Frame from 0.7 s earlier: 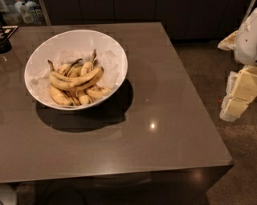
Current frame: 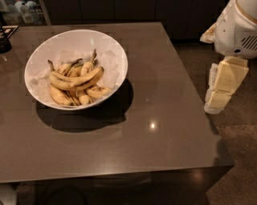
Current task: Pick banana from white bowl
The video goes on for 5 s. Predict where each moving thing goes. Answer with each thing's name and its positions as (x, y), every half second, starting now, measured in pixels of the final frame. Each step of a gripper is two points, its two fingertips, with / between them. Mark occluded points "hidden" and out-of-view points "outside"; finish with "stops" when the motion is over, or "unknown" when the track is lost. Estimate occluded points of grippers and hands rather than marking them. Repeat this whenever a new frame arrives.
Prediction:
robot gripper with beige fingers: (212, 111)/(202, 39) (199, 110)/(188, 40) (185, 109)/(172, 38) (158, 109)/(150, 37) (147, 110)/(140, 36) (134, 108)/(129, 36) (115, 100)/(113, 35) (108, 94)/(107, 35) (100, 91)/(100, 35) (90, 88)/(90, 37) (86, 89)/(86, 43)

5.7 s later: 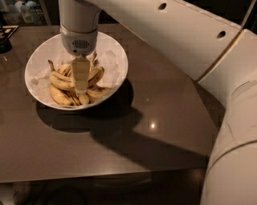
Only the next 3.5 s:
yellow banana with brown streaks: (76, 81) (76, 81) (76, 81) (76, 81) (76, 81) (72, 78) (67, 75) (63, 73)
robot gripper with beige fingers: (82, 92)/(82, 50) (78, 93)/(79, 54) (75, 94)/(75, 57) (73, 94)/(74, 66) (73, 91)/(73, 76) (74, 89)/(75, 74) (73, 87)/(74, 72) (72, 87)/(73, 70)

